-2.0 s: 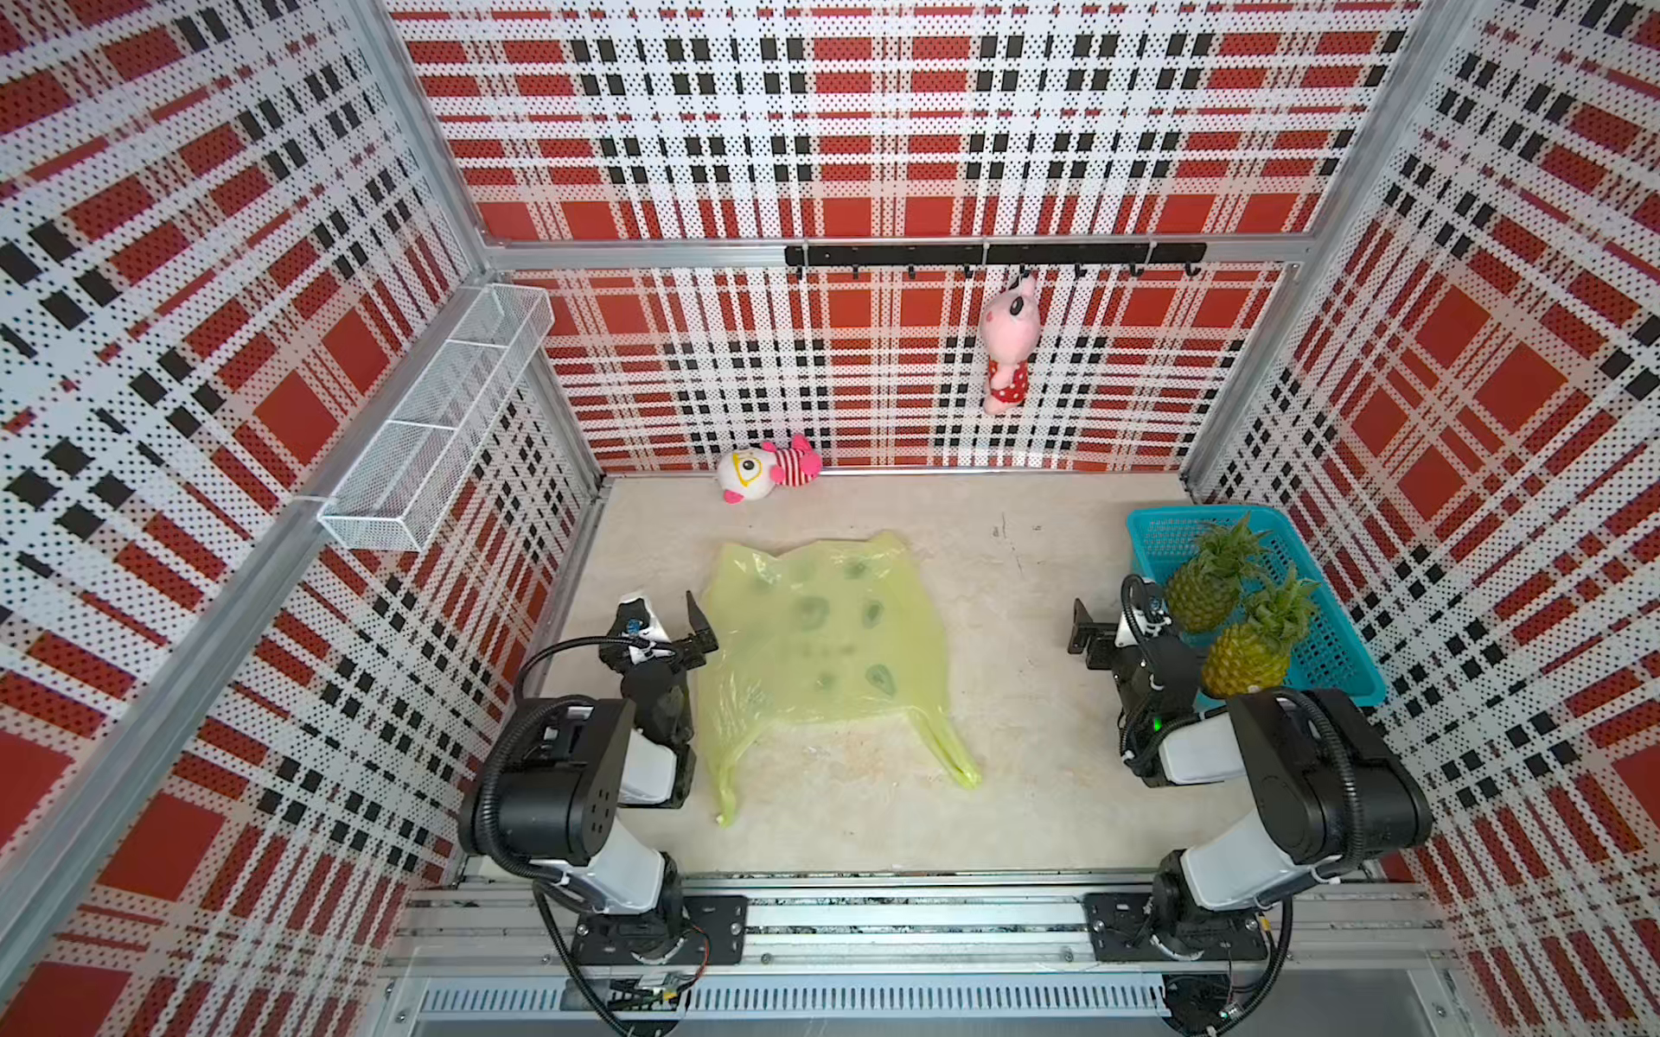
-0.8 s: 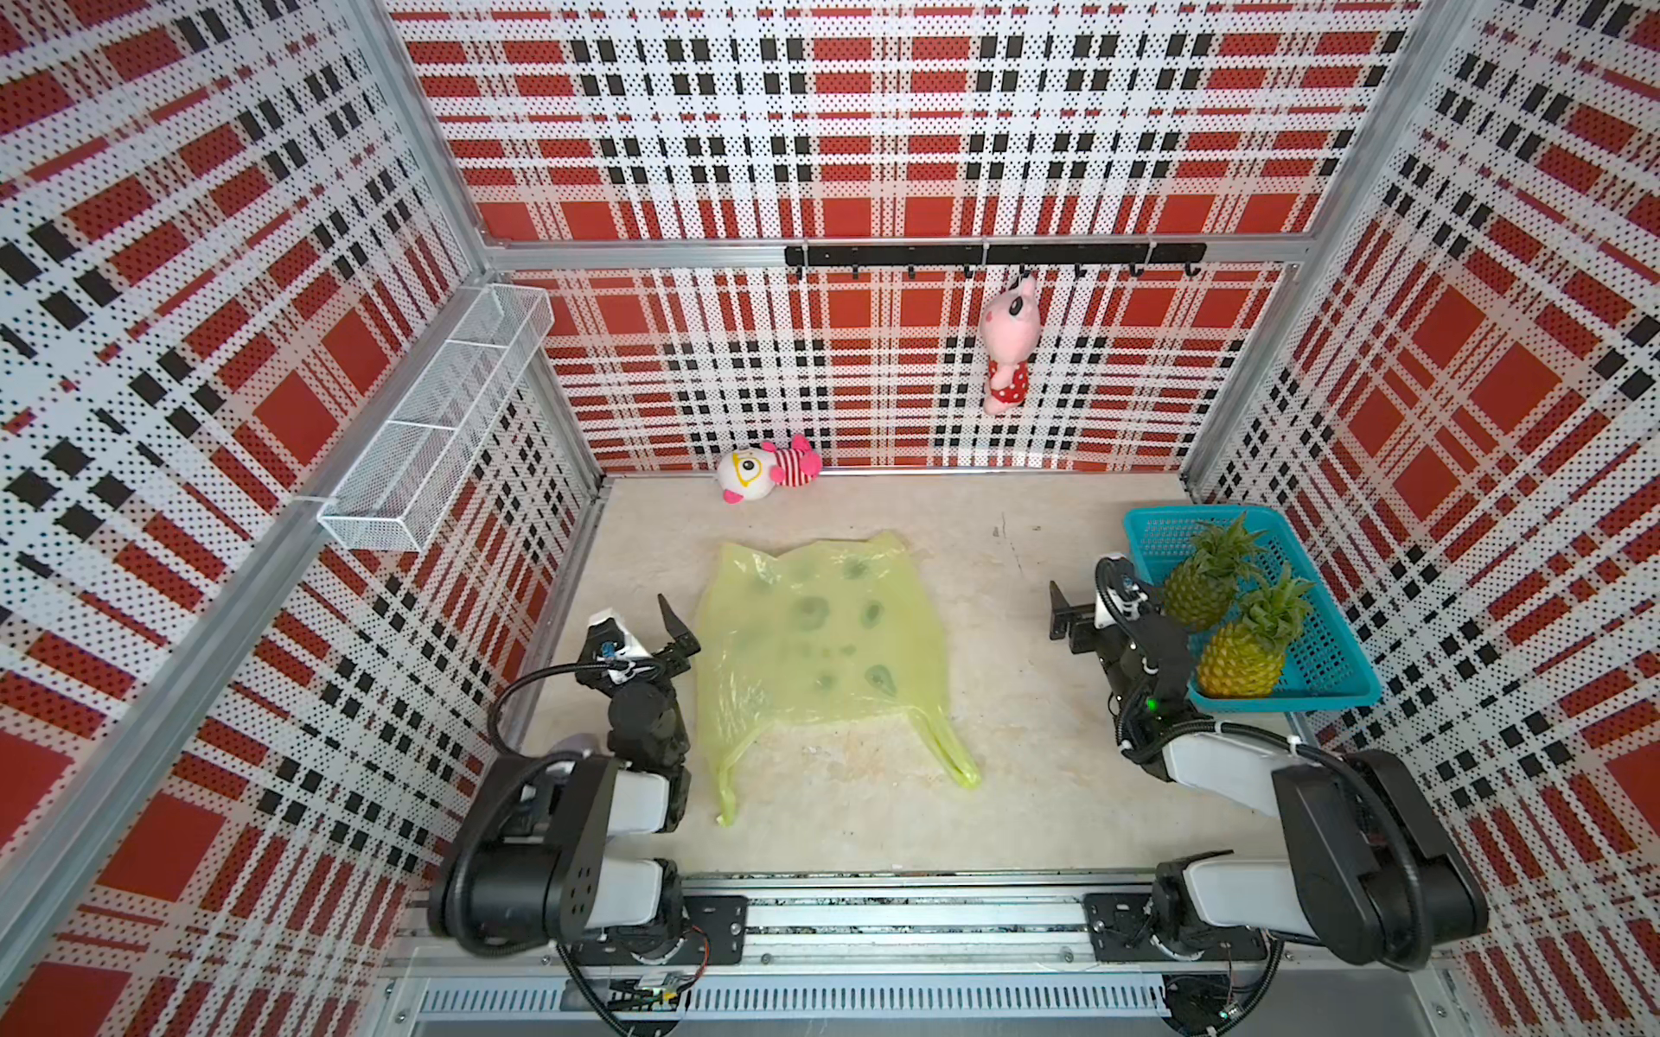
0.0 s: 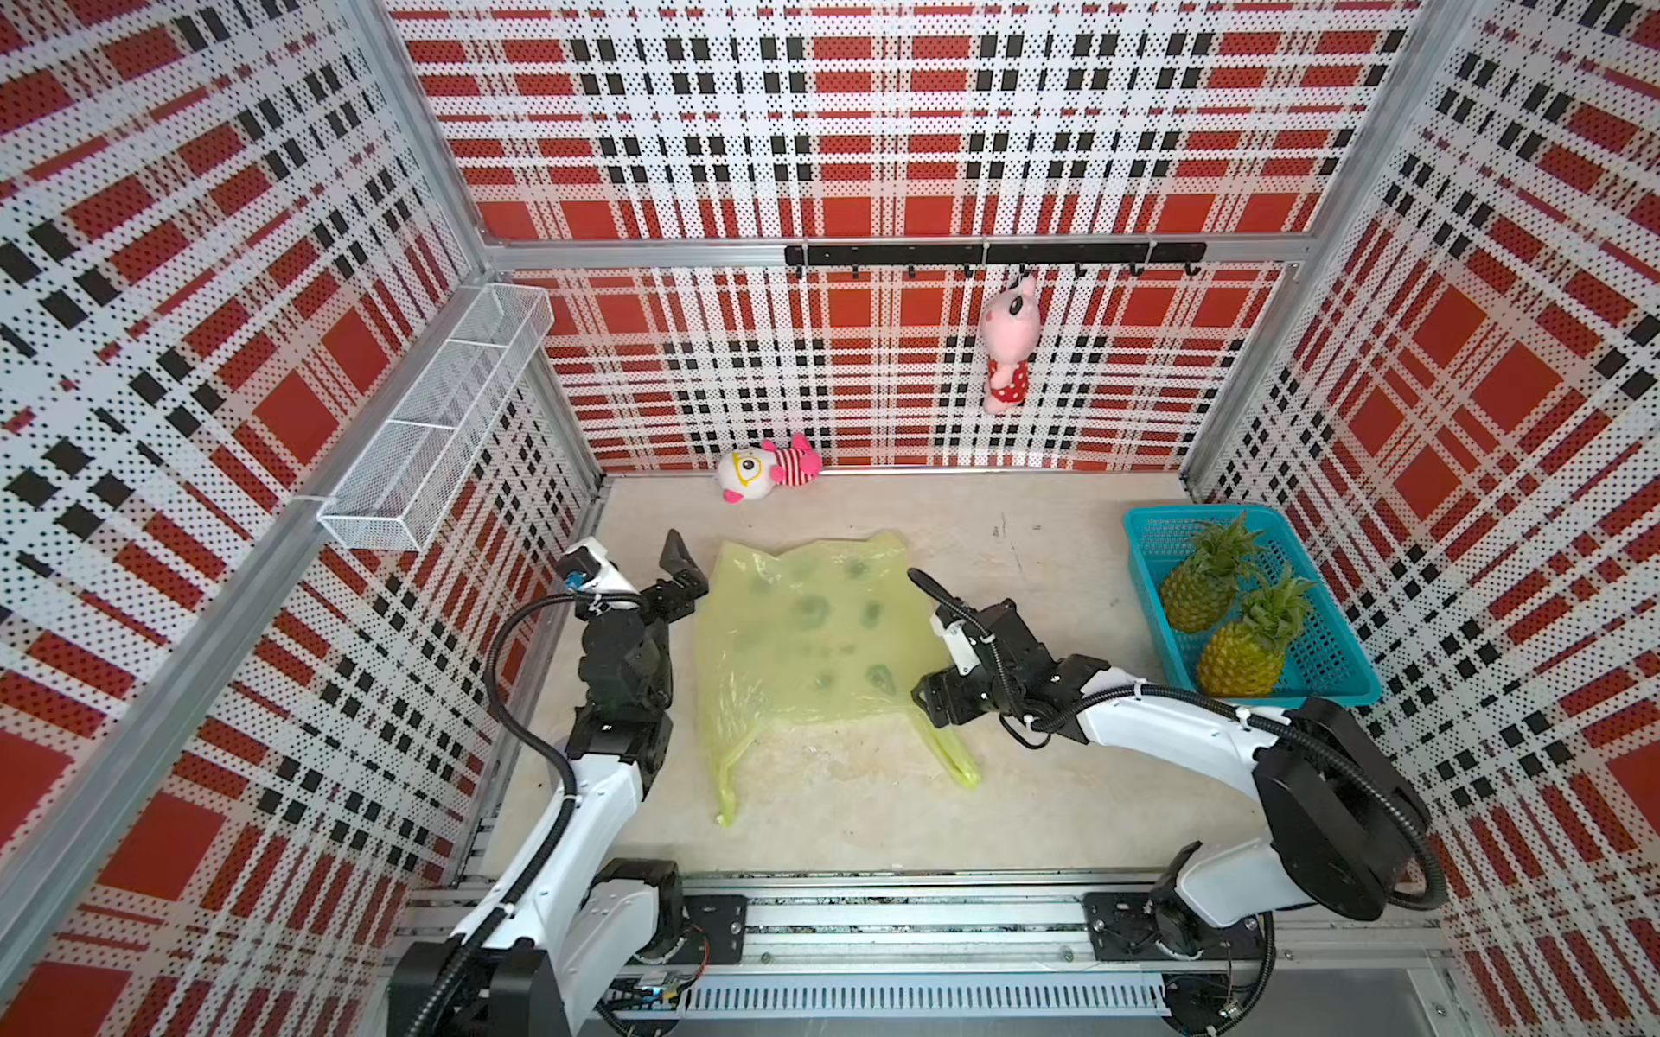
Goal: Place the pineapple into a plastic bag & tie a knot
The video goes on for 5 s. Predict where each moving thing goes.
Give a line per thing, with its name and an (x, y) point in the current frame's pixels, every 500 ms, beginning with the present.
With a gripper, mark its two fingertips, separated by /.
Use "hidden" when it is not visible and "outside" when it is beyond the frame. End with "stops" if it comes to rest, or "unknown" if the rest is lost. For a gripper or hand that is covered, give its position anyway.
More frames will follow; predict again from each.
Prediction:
yellow-green plastic bag: (822, 640) (817, 638) (835, 570) (843, 556) (854, 551) (857, 555) (860, 555) (863, 555) (864, 555) (878, 552) (903, 548)
yellow pineapple: (1250, 643) (1250, 643) (1250, 643) (1250, 643) (1250, 643) (1250, 643) (1250, 643) (1250, 643) (1255, 643) (1206, 618) (1120, 576)
robot's left gripper: (615, 564)/(676, 535) (684, 545)/(747, 535) (817, 547)/(875, 583) (836, 573)/(859, 591) (845, 541)/(847, 542) (849, 503)/(851, 504) (857, 505)/(859, 506) (860, 503)/(862, 504) (860, 503)/(862, 504) (868, 506)/(870, 507) (902, 478)/(904, 478)
robot's right gripper: (916, 694)/(959, 676) (928, 708)/(929, 707) (937, 567)/(937, 567) (934, 554)/(935, 554) (939, 522)/(964, 519) (1128, 470)/(1193, 487) (1255, 553)/(1325, 590) (1256, 584)/(1315, 615) (1282, 587)/(1290, 590) (1326, 556)/(1335, 562) (1183, 507)/(1191, 508)

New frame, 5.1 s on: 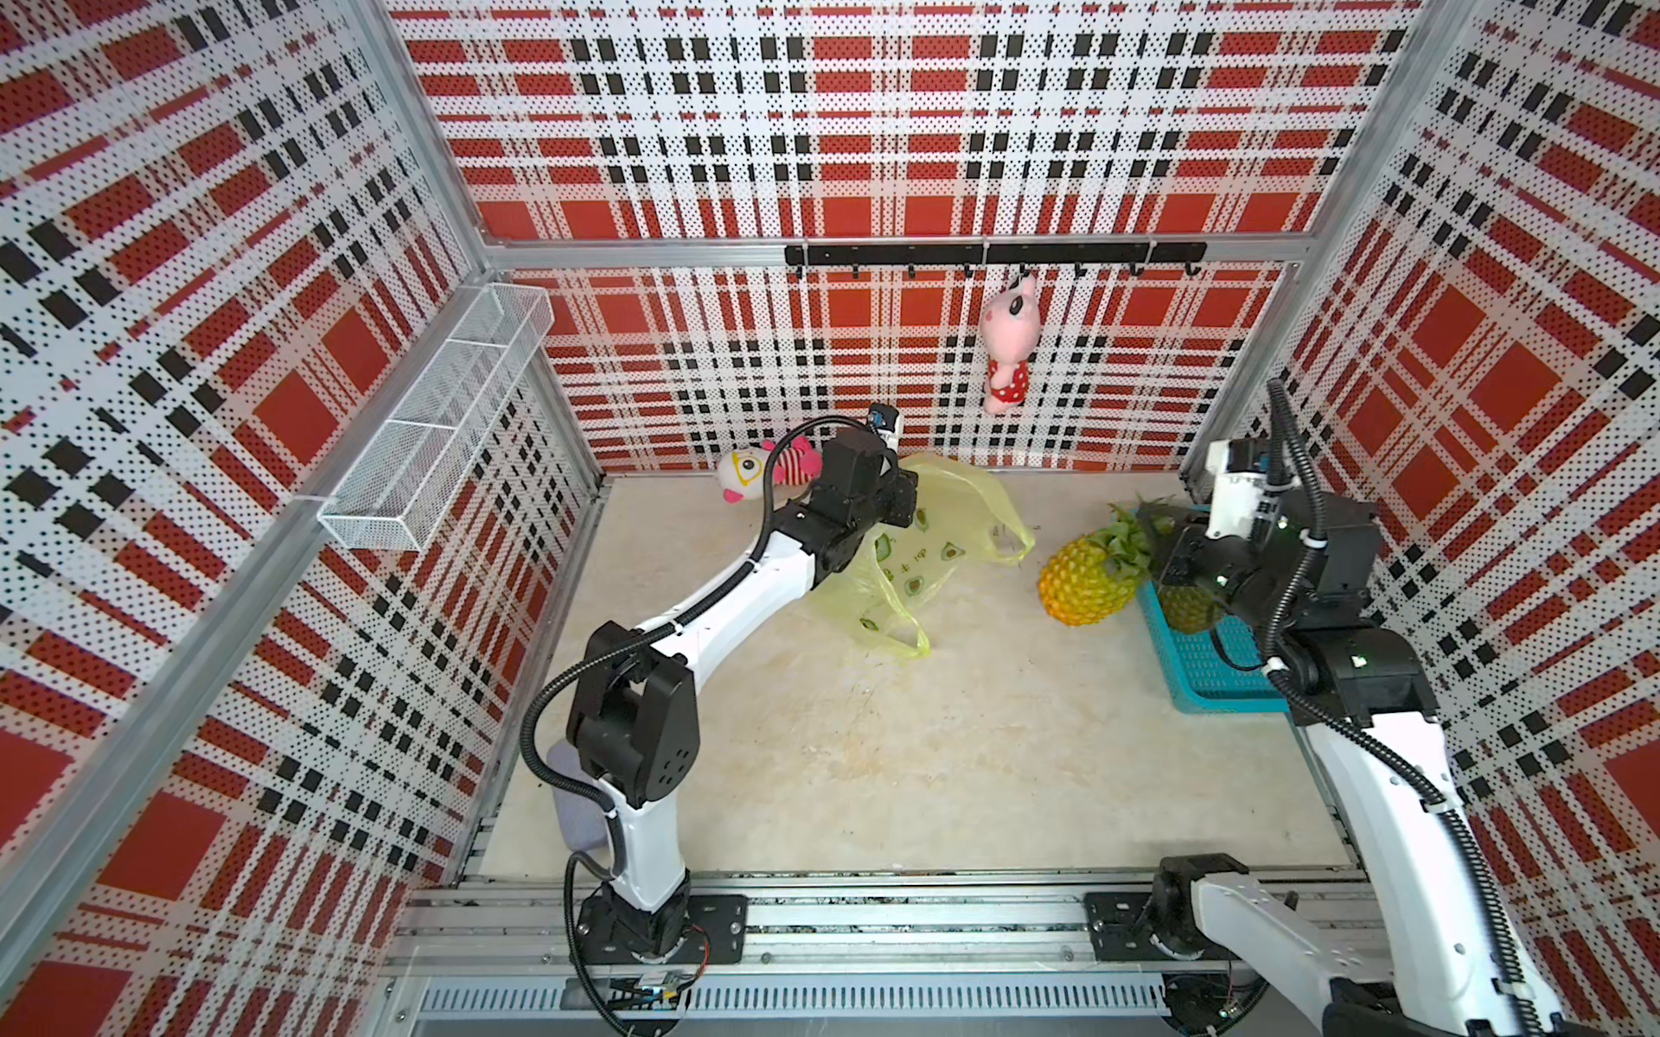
yellow-green plastic bag: (908, 547) (908, 551) (900, 556) (897, 556) (886, 571) (866, 599) (874, 607) stops
yellow pineapple: (1102, 568) (1019, 590) (976, 548) (969, 546) (961, 550) (949, 550) (946, 571) (941, 560) stops
robot's left gripper: (905, 476)/(907, 477) (910, 469)/(912, 470) (919, 478)/(921, 479) (919, 461)/(921, 461) (919, 483)/(921, 484) (924, 515)/(926, 516) (925, 531)/(927, 532) (904, 542)/(905, 543) stops
robot's right gripper: (1143, 510)/(1151, 510) (1024, 576)/(1031, 573) (1005, 495)/(1012, 491) (977, 510)/(985, 506) (959, 531)/(965, 527) (961, 515)/(968, 512) (955, 539)/(961, 536) (945, 522)/(990, 503) (1137, 489)/(1204, 508) (1224, 492)/(1291, 526) (1219, 503)/(1287, 533)

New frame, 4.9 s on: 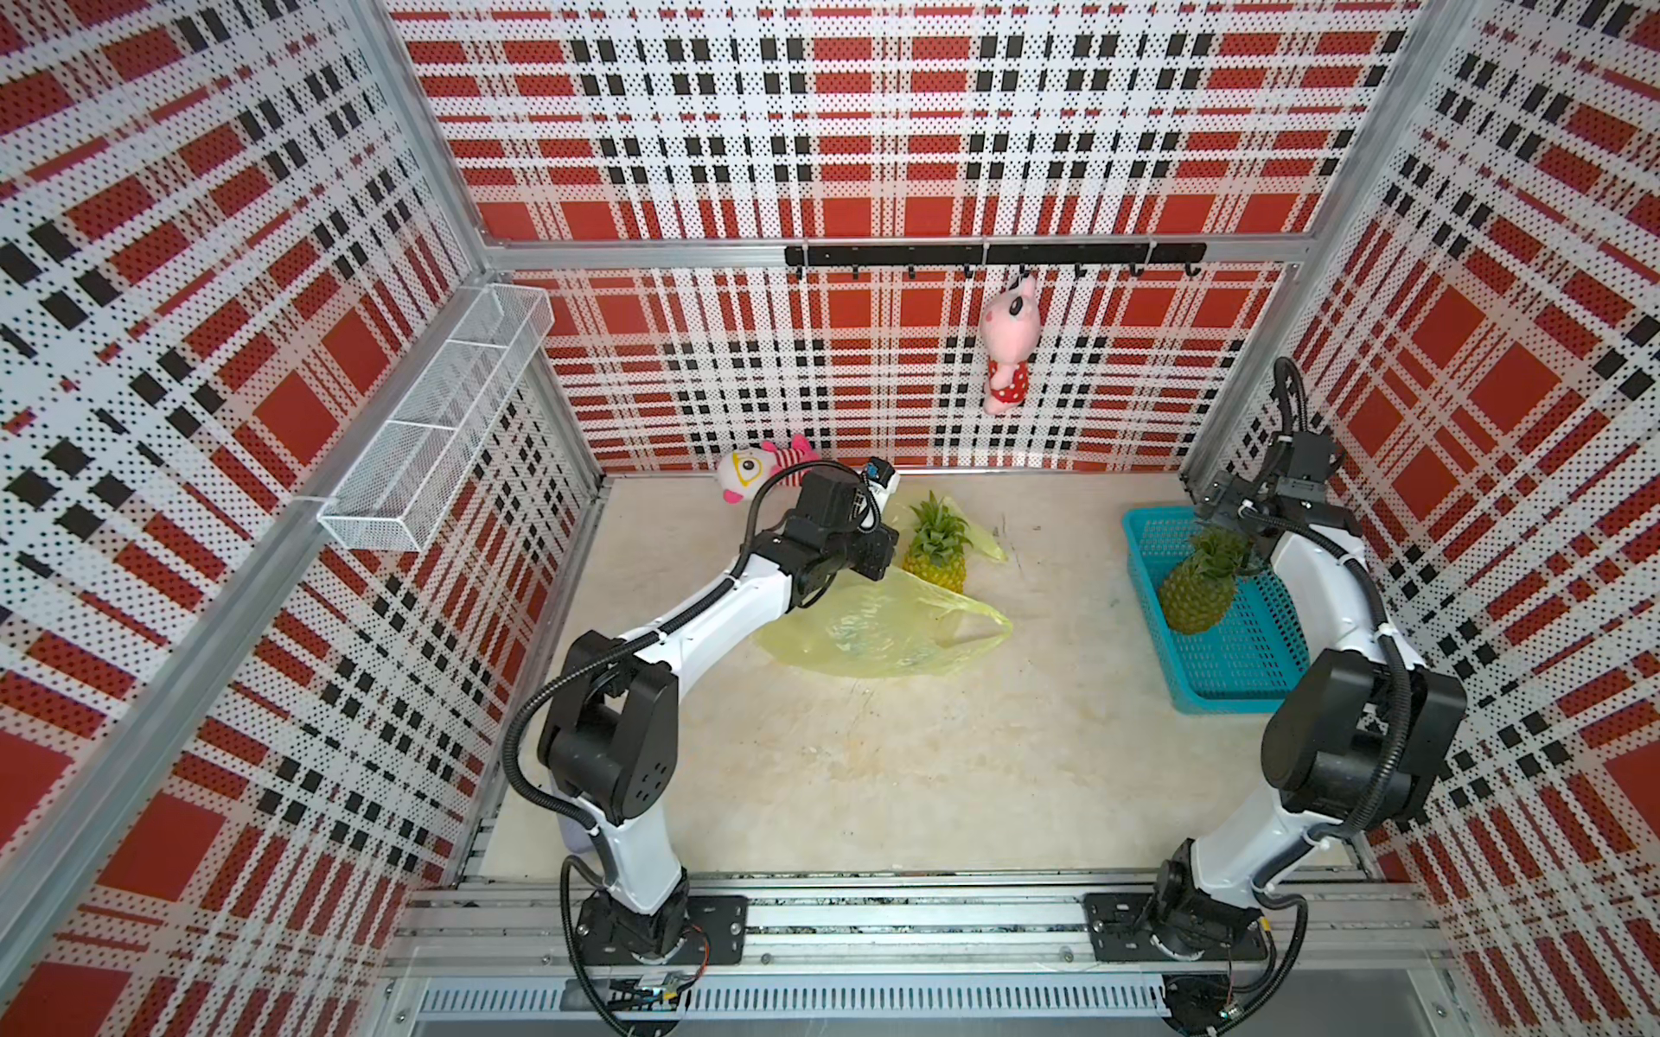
yellow-green plastic bag: (879, 604) (879, 604) (879, 604) (879, 604) (879, 606) (875, 611) (867, 607) (856, 594) (840, 588) (838, 583) (846, 570)
greenish pineapple: (1203, 578) (1206, 586) (1208, 595) (1188, 550) (1069, 566) (1056, 584) (989, 602) (957, 581) (913, 607) (903, 578) (887, 570)
robot's left gripper: (893, 537)/(894, 537) (891, 536)/(893, 537) (889, 534)/(891, 535) (889, 533)/(891, 534) (890, 534)/(892, 535) (892, 535)/(894, 535) (891, 532)/(893, 532) (888, 529)/(890, 530) (886, 517)/(888, 518) (846, 502)/(870, 506) (780, 586)/(829, 572)
robot's right gripper: (1220, 498)/(1288, 529) (1216, 526)/(1264, 548) (1235, 537)/(1241, 540) (1228, 488)/(1235, 490) (1082, 513)/(1088, 514) (1076, 514)/(1082, 514) (999, 551)/(1003, 550) (985, 517)/(989, 515) (921, 541)/(924, 539) (907, 523)/(911, 521) (884, 518)/(888, 516)

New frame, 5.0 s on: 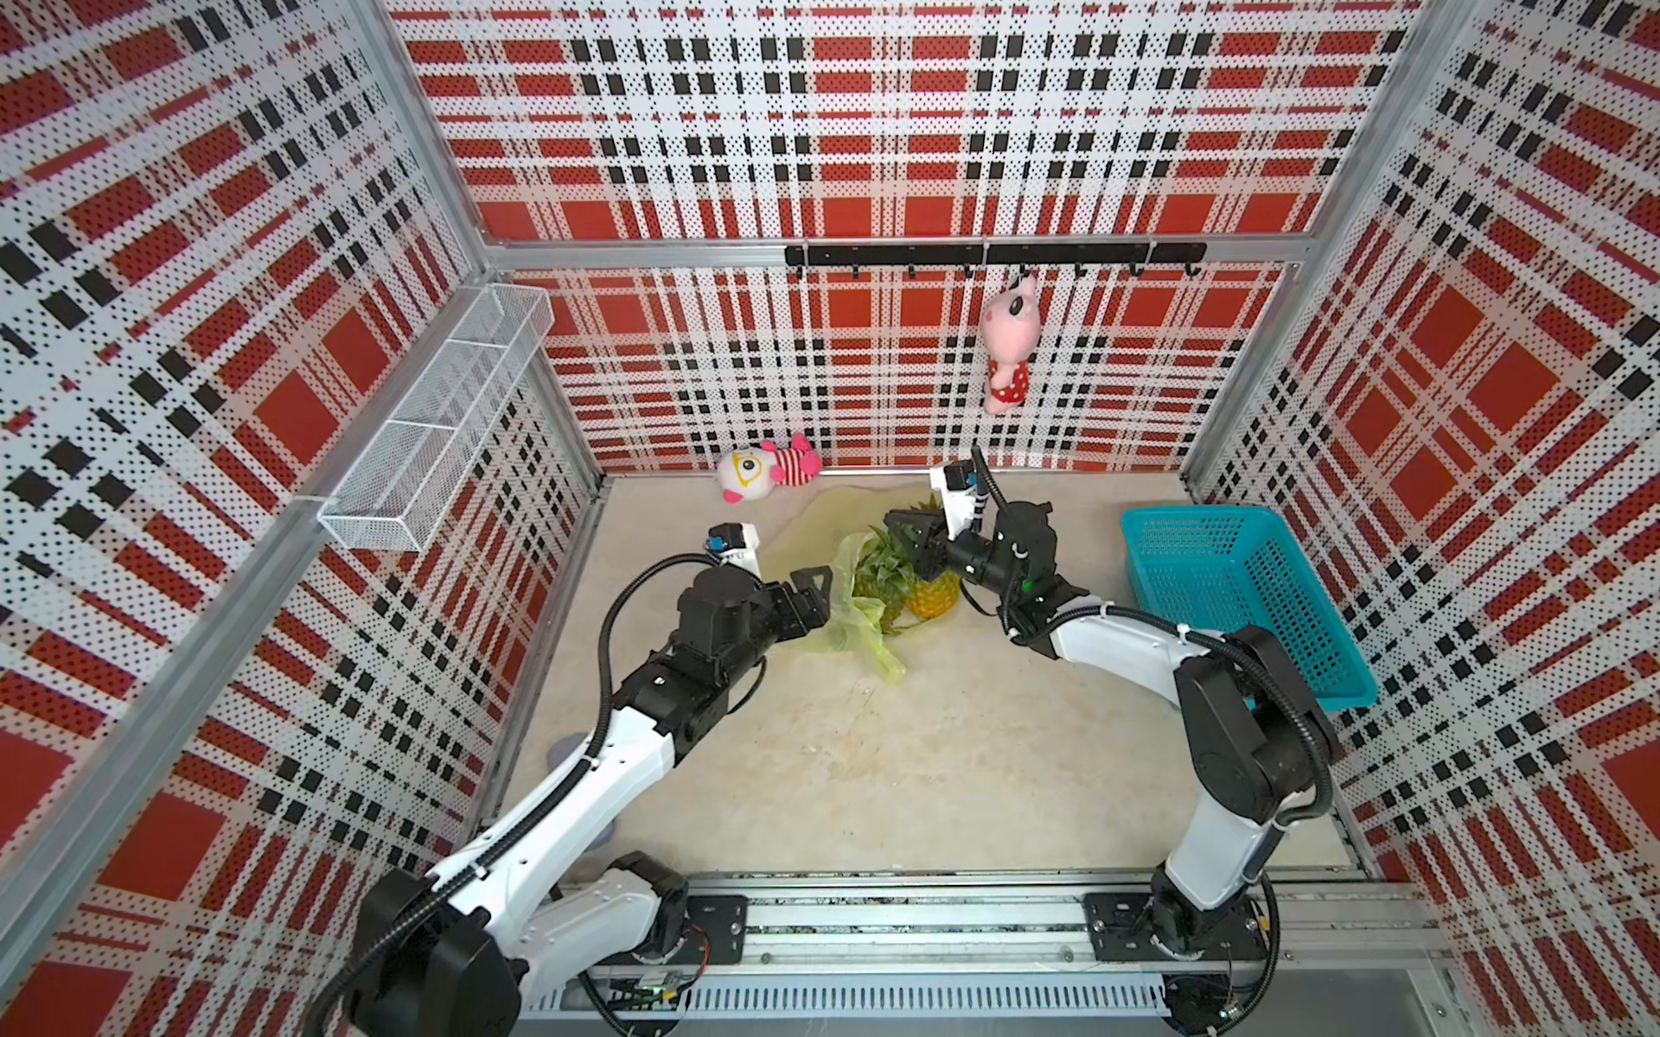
yellow-green plastic bag: (846, 570) (848, 570) (848, 566) (840, 563) (847, 562) (857, 560) (859, 560) (871, 556) (903, 569) (914, 552) (908, 580)
robot's left gripper: (780, 586)/(829, 572) (829, 618)/(857, 601) (826, 611)/(828, 610) (798, 600)/(799, 599) (799, 600)/(800, 599) (812, 616)/(855, 604) (824, 630)/(867, 610) (837, 602)/(839, 601) (827, 560)/(828, 559) (822, 523)/(824, 523) (829, 585)/(831, 584)
robot's right gripper: (884, 518)/(888, 516) (875, 525)/(879, 523) (885, 523)/(889, 521) (859, 519)/(863, 516) (873, 513)/(919, 491) (965, 551)/(1004, 538) (969, 547)/(996, 537) (980, 542)/(982, 542) (1004, 498)/(1006, 498) (1037, 449)/(1039, 449) (1010, 560)/(1012, 560)

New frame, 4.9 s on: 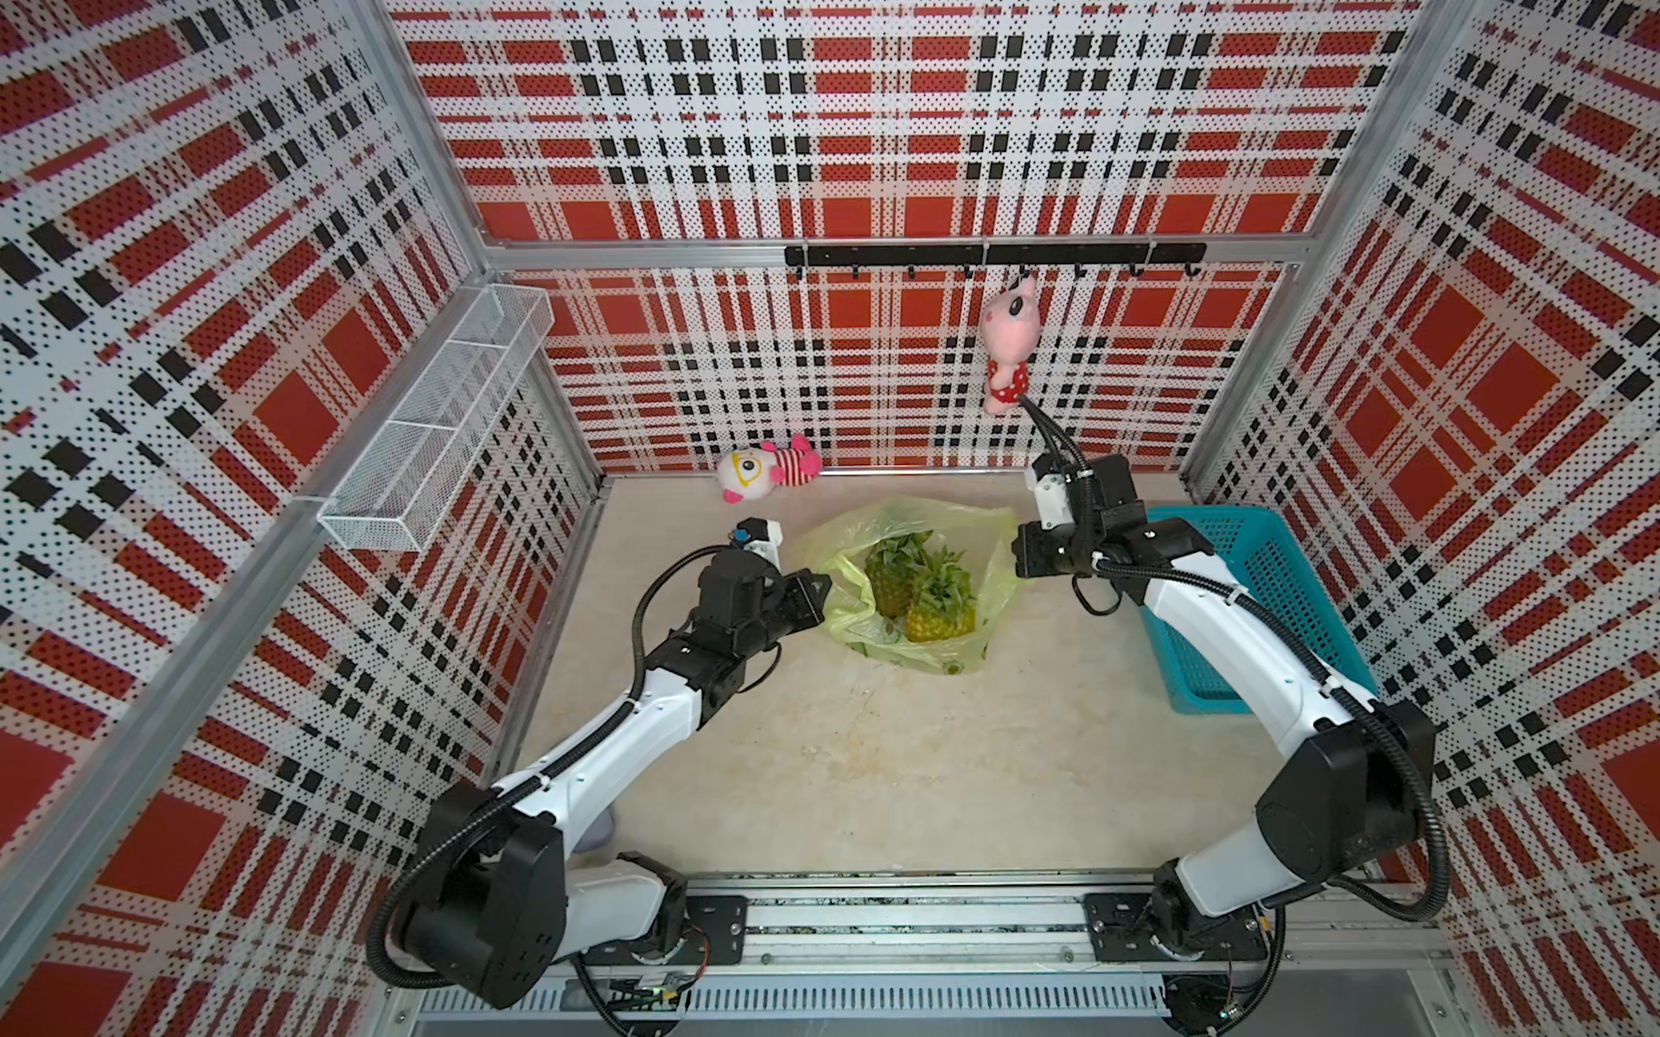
yellow-green plastic bag: (905, 583) (918, 568) (918, 539) (916, 508) (903, 542) (887, 531) (895, 529) (898, 526) (899, 520) (898, 512) (897, 542)
yellow pineapple: (939, 599) (947, 604) (947, 570) (942, 529) (918, 560) (910, 560) (910, 560) (922, 558) (929, 550) (931, 530) (927, 574)
greenish pineapple: (897, 576) (897, 557) (895, 552) (890, 508) (884, 521) (884, 518) (884, 518) (884, 523) (882, 522) (878, 510) (888, 547)
robot's left gripper: (827, 581)/(828, 580) (825, 568)/(826, 568) (818, 471)/(820, 471) (824, 492)/(826, 492) (809, 551)/(811, 550) (763, 544)/(813, 539) (827, 522)/(876, 525) (851, 538)/(854, 538) (757, 431)/(760, 430) (776, 427)/(778, 426) (780, 461)/(782, 461)
robot's right gripper: (1015, 546)/(1017, 546) (1033, 515)/(1034, 514) (1052, 425)/(1054, 425) (1033, 452)/(1036, 452) (1008, 510)/(1010, 510) (975, 510)/(977, 510) (974, 506)/(976, 506) (979, 506)/(981, 506) (1032, 457)/(1034, 457) (1019, 443)/(1022, 443) (996, 475)/(998, 475)

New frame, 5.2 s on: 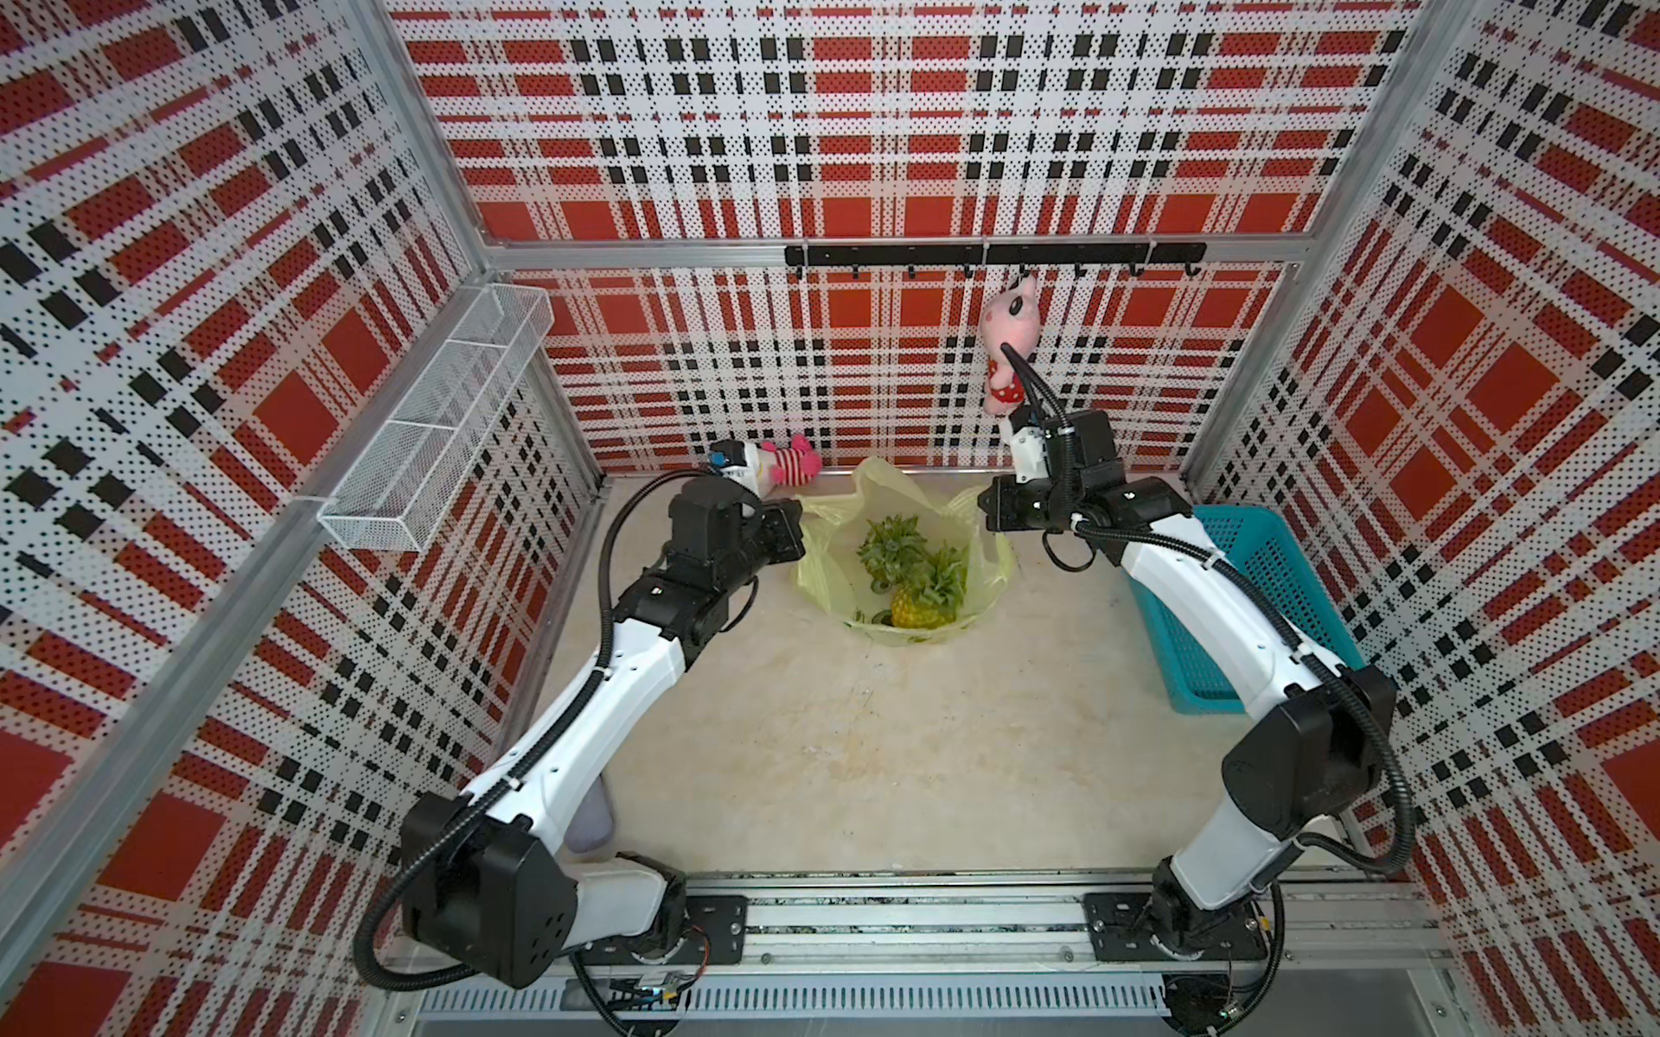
yellow-green plastic bag: (897, 555) (897, 543) (894, 525) (886, 583) (896, 568) (908, 591) (910, 588) (912, 597) (919, 623) (925, 641) (929, 633)
yellow pineapple: (926, 594) (908, 597) (921, 551) (923, 602) (939, 578) (954, 599) (949, 596) (950, 607) (953, 638) (953, 663) (949, 661)
greenish pineapple: (892, 563) (876, 569) (874, 550) (871, 613) (871, 589) (869, 596) (869, 593) (870, 598) (874, 620) (880, 637) (890, 635)
robot's left gripper: (799, 507)/(801, 506) (814, 488)/(816, 487) (785, 400)/(787, 399) (792, 448)/(794, 447) (793, 484)/(794, 484) (808, 525)/(810, 525) (809, 521)/(811, 521) (798, 507)/(800, 507) (767, 390)/(769, 390) (841, 531)/(842, 530) (892, 495)/(893, 495)
robot's right gripper: (982, 499)/(984, 499) (995, 468)/(997, 468) (1023, 434)/(1025, 434) (1006, 482)/(1008, 482) (1009, 470)/(1011, 470) (1002, 500)/(1042, 502) (1002, 525)/(1034, 531) (1021, 487)/(1023, 488) (1067, 397)/(1069, 398) (983, 504)/(985, 504) (922, 532)/(923, 531)

